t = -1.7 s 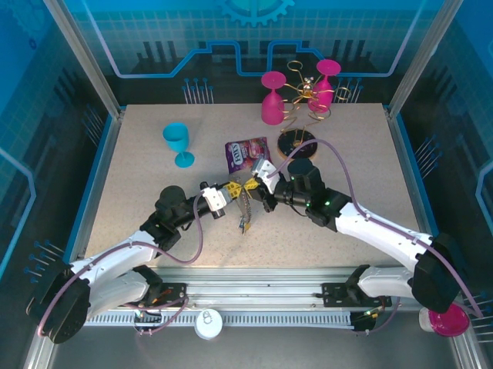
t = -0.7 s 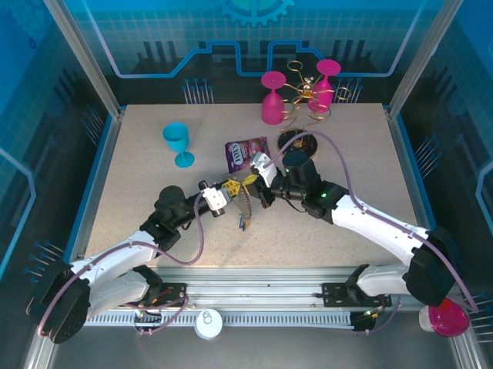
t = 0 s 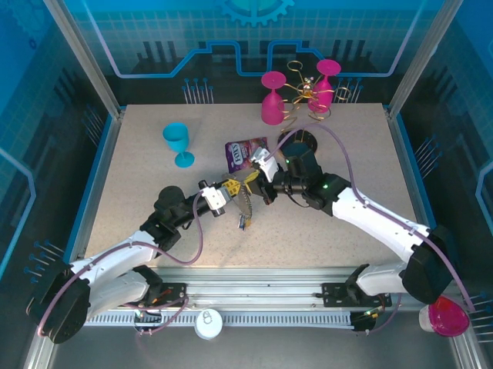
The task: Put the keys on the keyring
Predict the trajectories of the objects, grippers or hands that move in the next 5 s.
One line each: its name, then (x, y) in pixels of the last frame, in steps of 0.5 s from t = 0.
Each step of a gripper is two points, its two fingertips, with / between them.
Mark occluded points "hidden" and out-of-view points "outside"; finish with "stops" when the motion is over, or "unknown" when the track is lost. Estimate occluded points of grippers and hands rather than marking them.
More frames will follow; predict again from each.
key with black tag: (247, 188) (248, 188) (248, 188) (248, 190) (249, 192) (247, 193) (245, 193) (246, 194) (248, 194) (250, 198) (249, 202)
robot's left gripper: (240, 184)/(240, 184) (240, 184)/(240, 184) (240, 183)/(240, 184) (235, 178)/(235, 178) (240, 182)/(240, 182) (240, 183)/(240, 183) (241, 183)/(241, 183) (242, 181)/(242, 182) (242, 181)/(242, 181) (243, 184)/(244, 188) (242, 195)/(243, 199)
robot's right gripper: (246, 182)/(247, 182) (246, 183)/(247, 180) (253, 182)/(259, 172) (257, 184)/(261, 174) (251, 188)/(253, 180) (249, 188)/(250, 184) (247, 188)/(247, 188) (246, 188)/(247, 183) (247, 184)/(247, 184) (247, 189)/(247, 189) (246, 194)/(246, 194)

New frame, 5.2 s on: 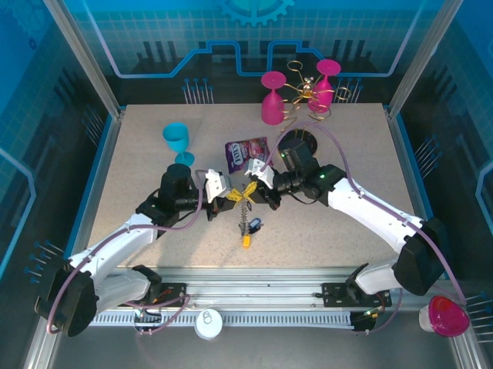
robot's right gripper: (246, 195)/(246, 195) (251, 194)/(254, 184) (248, 196)/(249, 191) (248, 195)/(248, 194) (251, 199)/(252, 194) (247, 196)/(248, 190) (245, 196)/(245, 195) (245, 195)/(245, 195) (246, 202)/(246, 201) (249, 200)/(251, 191) (250, 203)/(251, 199)

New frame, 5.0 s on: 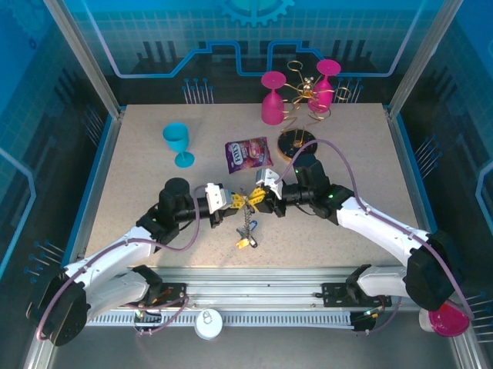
large metal keyring with tagged keys: (247, 218) (242, 211) (245, 203) (240, 206) (243, 210) (246, 214) (247, 218) stops
key with black tag: (251, 208) (247, 204) (250, 196) (250, 199) (251, 203) (252, 207) (252, 210) (251, 210) (252, 212) (253, 212) (251, 207)
robot's left gripper: (245, 202)/(245, 202) (243, 194)/(243, 194) (245, 188)/(245, 188) (245, 189)/(245, 189) (244, 188)/(244, 188) (247, 195)/(248, 200) (243, 201)/(244, 205) (243, 202)/(244, 206) (243, 204)/(243, 205) (244, 205)/(244, 205) (242, 201)/(242, 201)
robot's right gripper: (250, 203)/(251, 199) (248, 199)/(248, 198) (250, 193)/(251, 186) (248, 191)/(248, 191) (246, 191)/(246, 190) (249, 199)/(249, 199) (248, 201)/(248, 201) (247, 203)/(247, 203) (252, 205)/(253, 196) (249, 207)/(250, 201) (252, 198)/(255, 192)

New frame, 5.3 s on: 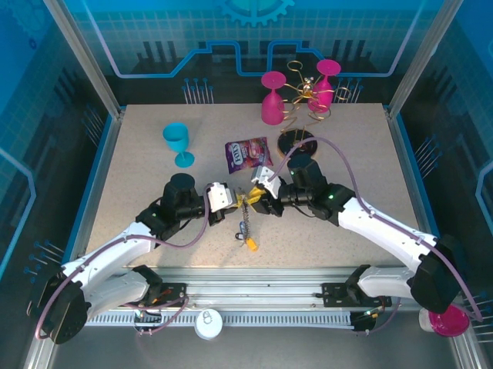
robot's right gripper: (249, 202)/(251, 196) (247, 204)/(248, 200) (248, 204)/(248, 204) (247, 204)/(247, 203) (256, 208)/(259, 199) (251, 205)/(253, 197) (247, 202)/(247, 202) (254, 194)/(257, 184) (250, 199)/(251, 192) (248, 195)/(248, 195) (247, 198)/(247, 198)

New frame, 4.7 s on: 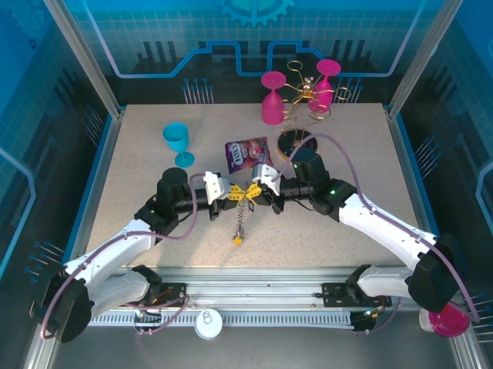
key with black tag: (250, 204) (250, 208) (250, 206) (249, 205) (249, 205) (249, 205) (250, 204) (251, 201) (253, 198) (253, 192) (255, 189)
robot's right gripper: (247, 195)/(247, 195) (248, 201)/(248, 193) (253, 205)/(254, 196) (250, 199)/(250, 199) (245, 201)/(246, 197) (252, 201)/(254, 191) (257, 210)/(259, 198) (249, 207)/(251, 199) (253, 201)/(253, 201) (257, 191)/(257, 190) (254, 190)/(254, 190)

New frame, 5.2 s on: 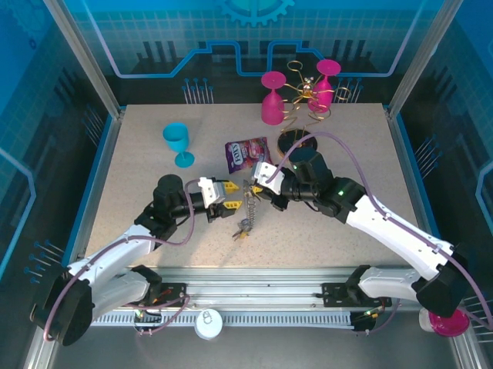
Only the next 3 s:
large metal keyring with tagged keys: (249, 208) (243, 203) (238, 208) (234, 213) (230, 218) stops
key with black tag: (256, 189) (243, 183) (251, 192) (260, 202) (269, 211) stops
robot's left gripper: (239, 189)/(242, 201) (205, 158)/(227, 182) (131, 160)/(161, 152) (132, 161)/(162, 153) (135, 164)/(166, 158) (159, 175)/(186, 175) (157, 175)/(183, 174)
robot's right gripper: (255, 188)/(255, 187) (246, 183)/(246, 183) (213, 180)/(213, 179) (247, 196)/(248, 195) (281, 218)/(282, 205) (318, 184)/(334, 178) (317, 173)/(336, 168)

